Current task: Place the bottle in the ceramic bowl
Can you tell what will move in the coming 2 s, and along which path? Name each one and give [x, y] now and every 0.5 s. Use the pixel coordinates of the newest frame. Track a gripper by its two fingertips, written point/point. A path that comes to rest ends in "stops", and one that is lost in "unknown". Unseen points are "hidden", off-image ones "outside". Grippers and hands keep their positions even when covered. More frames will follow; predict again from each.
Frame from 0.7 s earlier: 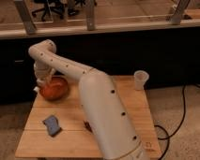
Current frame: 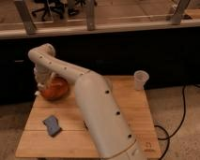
small bottle with white cap: [47, 84] [48, 84] [48, 84] [51, 86] [56, 88]
robot's right gripper: [43, 87]/[42, 86] [45, 87]/[43, 87] [49, 89]/[40, 85] [53, 90]/[35, 83] [53, 91]/[35, 84]

